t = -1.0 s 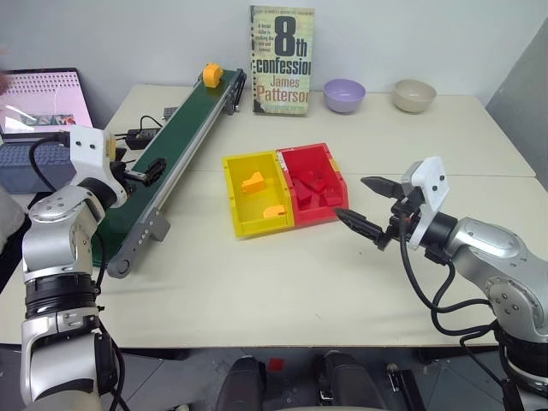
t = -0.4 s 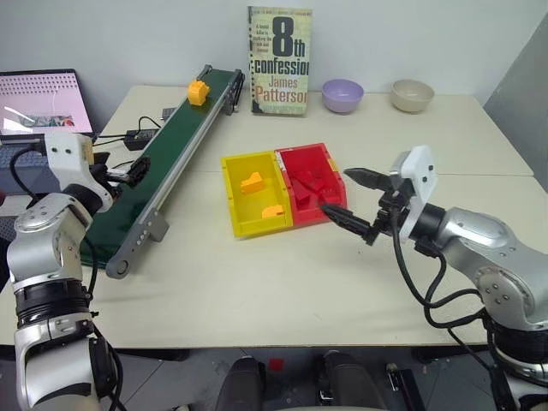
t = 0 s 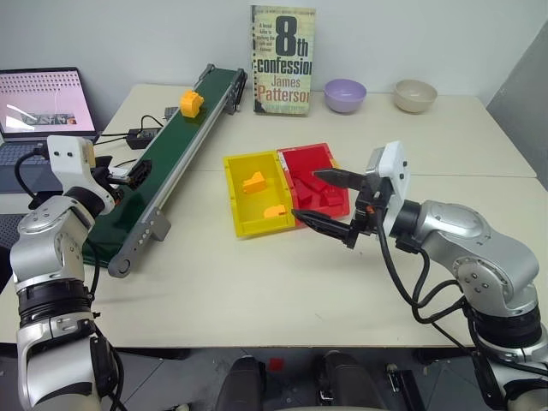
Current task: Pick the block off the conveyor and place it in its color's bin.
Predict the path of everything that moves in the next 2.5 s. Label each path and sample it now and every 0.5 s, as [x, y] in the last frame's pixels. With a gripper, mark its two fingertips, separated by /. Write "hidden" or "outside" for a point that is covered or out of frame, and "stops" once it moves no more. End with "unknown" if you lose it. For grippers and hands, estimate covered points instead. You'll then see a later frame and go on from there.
orange toy block: [191, 104] [176, 122] [161, 142] [142, 164] [121, 187] [207, 160]
left gripper: [150, 162]/[112, 158] [156, 163]/[120, 157] [157, 163]/[121, 157] [157, 168]/[122, 161] [141, 182]/[110, 177] [230, 162]/[203, 154]
right gripper: [292, 212]/[313, 173] [292, 212]/[313, 173] [288, 213]/[307, 173] [286, 217]/[306, 175] [285, 217]/[306, 175] [303, 223]/[326, 185]

